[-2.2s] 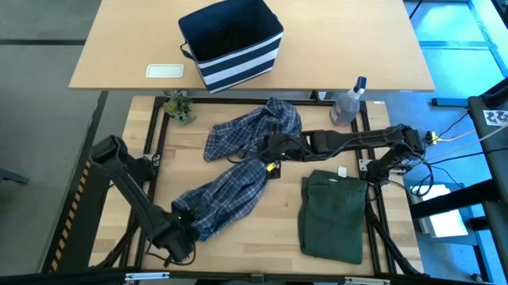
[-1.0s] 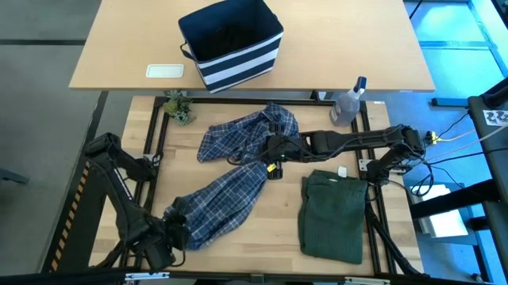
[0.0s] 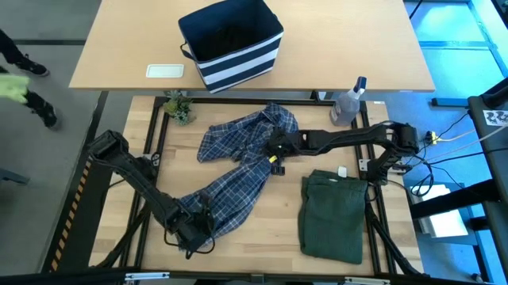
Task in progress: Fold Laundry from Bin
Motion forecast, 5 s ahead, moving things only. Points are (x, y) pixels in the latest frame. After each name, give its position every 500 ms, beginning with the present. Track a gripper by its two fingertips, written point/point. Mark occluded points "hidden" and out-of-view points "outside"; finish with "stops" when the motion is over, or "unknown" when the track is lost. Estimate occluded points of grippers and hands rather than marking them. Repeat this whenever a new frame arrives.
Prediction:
blue plaid pants: (236, 174) (230, 178) (228, 179) (228, 180) (234, 175) (241, 169) (242, 169) (243, 169) (250, 167) stops
robot's left gripper: (213, 221)/(211, 226) (178, 247)/(177, 249) (206, 215)/(206, 215) (220, 212)/(220, 212) (197, 227)/(197, 227) (195, 189)/(195, 189) (207, 187)/(207, 187) (203, 198)/(203, 198) (175, 213)/(175, 213) (196, 201)/(196, 201) (217, 193)/(217, 193)
robot's right gripper: (265, 153)/(265, 152) (269, 151)/(269, 151) (264, 145)/(264, 145) (270, 135)/(270, 135) (297, 148)/(297, 148) (289, 167)/(289, 167) (280, 136)/(280, 136) (279, 134)/(279, 134) (304, 129)/(304, 129) (305, 120)/(305, 120) (287, 124)/(287, 124)

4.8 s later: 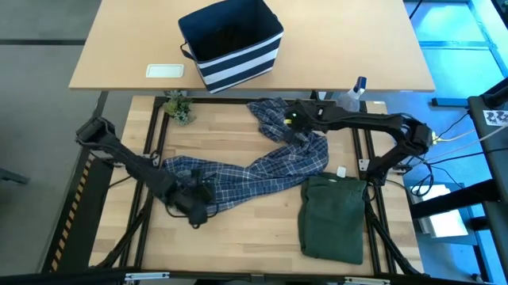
robot's left gripper: (214, 195)/(214, 195) (205, 201)/(205, 201) (191, 221)/(191, 221) (198, 199)/(198, 199) (182, 195)/(182, 195) (179, 209)/(179, 209) (203, 223)/(203, 223) (198, 217)/(198, 217) (195, 231)/(195, 232) (195, 230)/(190, 237) (205, 215)/(201, 222)
robot's right gripper: (291, 122)/(291, 122) (294, 126)/(294, 126) (310, 118)/(310, 118) (303, 111)/(303, 111) (283, 155)/(283, 155) (290, 148)/(290, 148) (286, 124)/(286, 124) (269, 148)/(269, 148) (254, 168)/(254, 168) stops

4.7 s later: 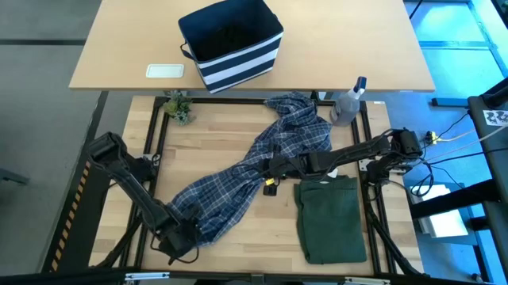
robot's left gripper: (196, 227)/(191, 234) (207, 213)/(203, 219) (205, 216)/(205, 216) (210, 222)/(209, 226) (213, 222)/(209, 232) (214, 210)/(212, 219) (217, 210)/(217, 210) (219, 206)/(219, 206) (215, 203)/(215, 203) (200, 201)/(200, 201) (194, 203)/(194, 203)
robot's right gripper: (254, 167)/(254, 167) (253, 169)/(253, 169) (253, 170)/(253, 170) (252, 170)/(253, 170) (252, 170)/(252, 170) (247, 189)/(247, 189) (242, 201)/(240, 194) (240, 202)/(238, 192) (233, 207)/(231, 197) (223, 218)/(219, 210) (223, 216)/(219, 208)

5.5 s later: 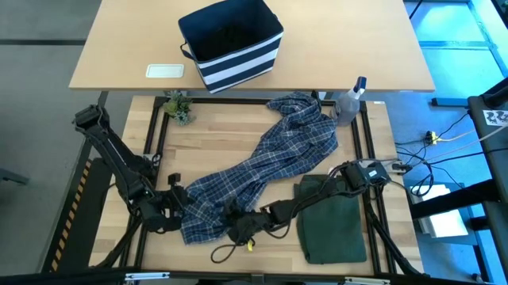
robot's left gripper: (194, 202)/(194, 202) (194, 202)/(194, 202) (195, 200)/(195, 200) (196, 203)/(196, 203) (199, 208)/(199, 208) (203, 203)/(202, 213) (210, 194)/(211, 205) (203, 183)/(205, 193) (199, 174)/(201, 183) (201, 177)/(203, 183) (198, 177)/(198, 177)
robot's right gripper: (222, 221)/(218, 214) (222, 220)/(218, 214) (218, 218)/(216, 212) (209, 204)/(209, 204) (208, 192)/(208, 192) (208, 187)/(208, 187) (207, 180)/(207, 179) (207, 173)/(207, 173) (207, 171)/(207, 171) (209, 169)/(209, 169) (211, 172)/(211, 172)

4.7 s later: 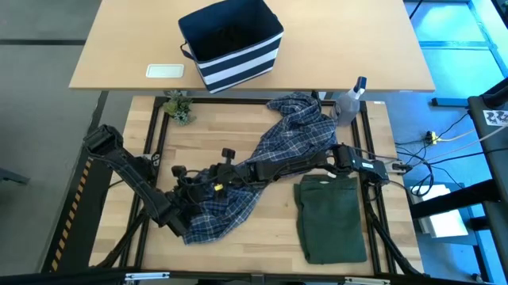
blue plaid pants: (260, 166) (260, 166) (260, 168) (262, 173) (262, 175) (260, 177) (257, 179) (256, 181) (256, 181) (256, 181) (260, 181)
robot's left gripper: (200, 178)/(201, 180) (195, 183)/(195, 183) (188, 220)/(188, 220) (188, 226)/(188, 226) (185, 239)/(185, 239) (178, 246)/(178, 246) (181, 249)/(178, 253) (183, 219)/(181, 225) (187, 210)/(187, 211) (189, 217)/(189, 217) (206, 219)/(206, 219)
robot's right gripper: (209, 170)/(209, 170) (212, 185)/(212, 185) (215, 225)/(215, 225) (218, 240)/(218, 240) (225, 247)/(225, 247) (230, 254)/(225, 246) (239, 231)/(235, 223) (256, 199)/(256, 195) (276, 165)/(277, 165) (303, 151)/(303, 151) (297, 128)/(297, 128)

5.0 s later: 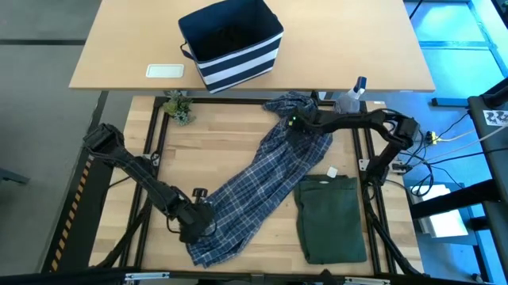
robot's left gripper: (207, 219)/(207, 219) (199, 203)/(198, 204) (181, 210)/(180, 210) (188, 217)/(182, 223) (198, 222)/(191, 226) (200, 227)/(194, 230) (200, 231)/(195, 234) (202, 233)/(197, 235) (206, 235)/(200, 235) (208, 237)/(207, 238) (202, 221)/(202, 221)
robot's right gripper: (297, 127)/(297, 127) (285, 118)/(285, 118) (285, 127)/(285, 127) (290, 124)/(292, 121) (290, 124)/(292, 121) (288, 125)/(291, 122) (286, 125)/(289, 121) (285, 125)/(288, 122) (282, 125)/(284, 122) (280, 127)/(282, 124) (264, 155)/(265, 151)

